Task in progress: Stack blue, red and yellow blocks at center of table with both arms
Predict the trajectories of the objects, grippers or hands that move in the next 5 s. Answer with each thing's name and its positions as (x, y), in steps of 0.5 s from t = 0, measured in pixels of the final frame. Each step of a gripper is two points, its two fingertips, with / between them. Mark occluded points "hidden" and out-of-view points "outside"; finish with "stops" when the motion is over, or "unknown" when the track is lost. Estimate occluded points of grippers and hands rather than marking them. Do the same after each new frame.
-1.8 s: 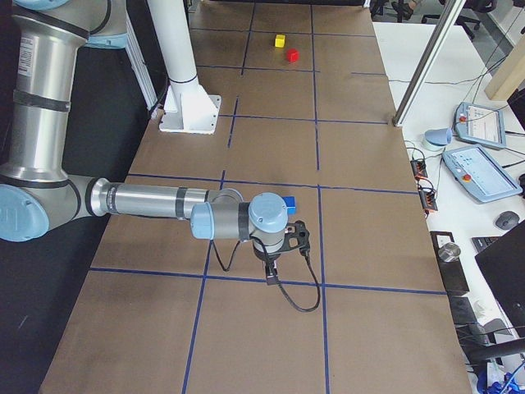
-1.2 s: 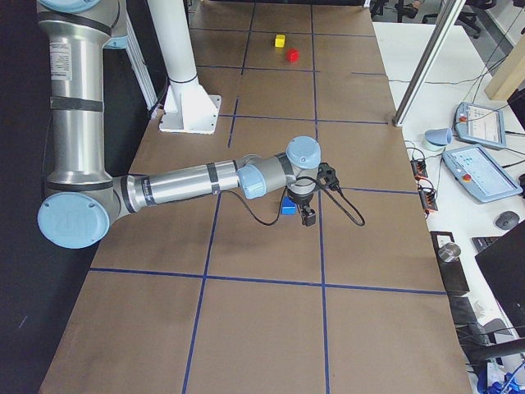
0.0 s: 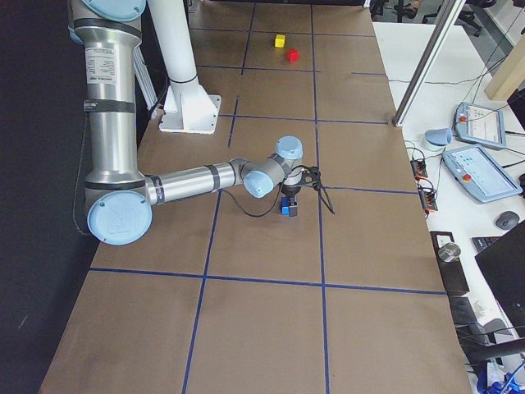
blue block: (288, 205) (288, 205) (288, 206) (289, 206) (293, 180) (296, 154) (299, 131) (301, 116) stops
robot's right gripper: (290, 197)/(293, 216) (287, 195)/(290, 214) (287, 198)/(292, 215) (288, 200)/(292, 215) (290, 191)/(293, 202) (297, 153)/(299, 163) (303, 122)/(303, 130) (301, 111)/(300, 118) (299, 113)/(299, 120) (299, 111)/(299, 120) (315, 104)/(315, 118)

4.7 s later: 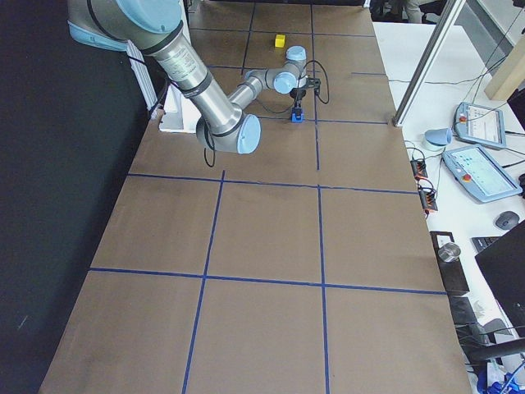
robot's left gripper: outside/(289, 4) outside/(289, 4) outside/(294, 3) outside/(302, 1) outside/(304, 2) (309, 17)/(300, 21) (307, 33)/(296, 38) (304, 43)/(292, 47) (299, 49)/(288, 53) (298, 55)/(287, 59) (297, 59)/(290, 62)
robot's right gripper: (302, 107)/(302, 119) (327, 109)/(326, 124) (340, 152)/(345, 171) (312, 212)/(322, 234) (278, 250)/(283, 278) (270, 256)/(273, 284) stops

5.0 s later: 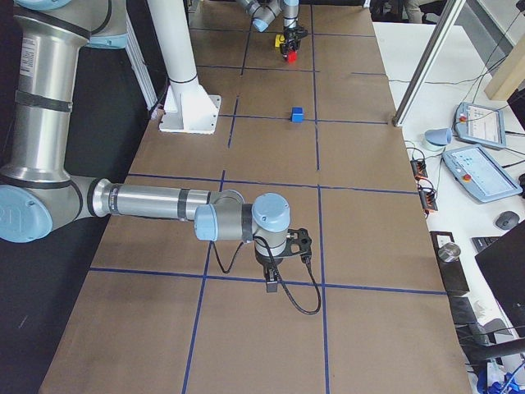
red block: (291, 56) (292, 54) (294, 60) (296, 84) (297, 97) (298, 104) stops
robot's left gripper: (297, 59)/(290, 62) (297, 55)/(291, 58) (299, 62)/(295, 66) (301, 89)/(299, 95) (303, 101)/(303, 108) (301, 105)/(301, 112) stops

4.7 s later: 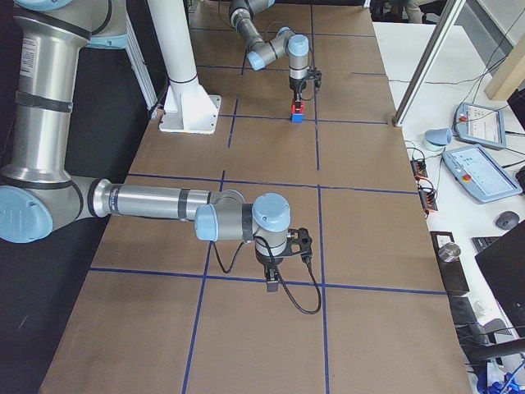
robot's left gripper: (301, 106)/(301, 113) (301, 106)/(301, 113) (302, 105)/(302, 114) (307, 95)/(308, 106) (313, 66)/(310, 74) (306, 35)/(303, 43) (291, 27)/(288, 34) (289, 29)/(288, 35) (286, 33)/(284, 39) (284, 36)/(282, 43) (282, 40)/(281, 47)

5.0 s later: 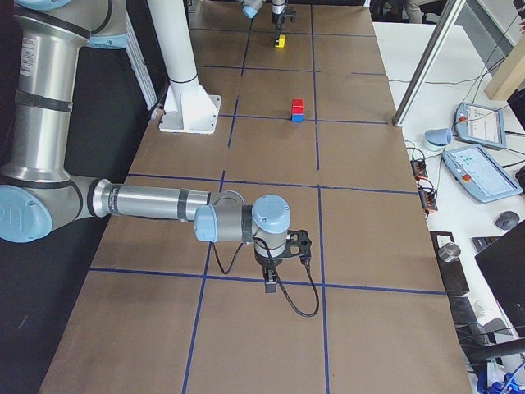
yellow block: (280, 41) (285, 41) (290, 41) (294, 46) (294, 60) (296, 75) (298, 90) (299, 96) stops
robot's left gripper: (282, 40)/(281, 47) (283, 45)/(282, 50) (287, 44)/(286, 48) (298, 48)/(297, 52) (297, 64)/(296, 70) (300, 84)/(301, 91) (300, 94)/(301, 101) (301, 97)/(301, 104) (301, 98)/(302, 105) (301, 98)/(302, 105) (301, 94)/(303, 105)

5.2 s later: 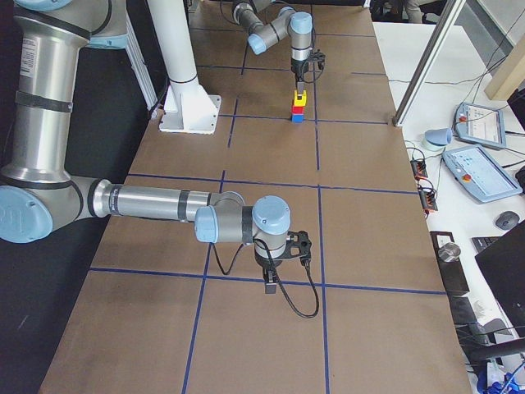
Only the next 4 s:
robot's left gripper: (302, 89)/(303, 100) (305, 67)/(304, 77) (309, 34)/(305, 43) (307, 1)/(302, 8) outside stops

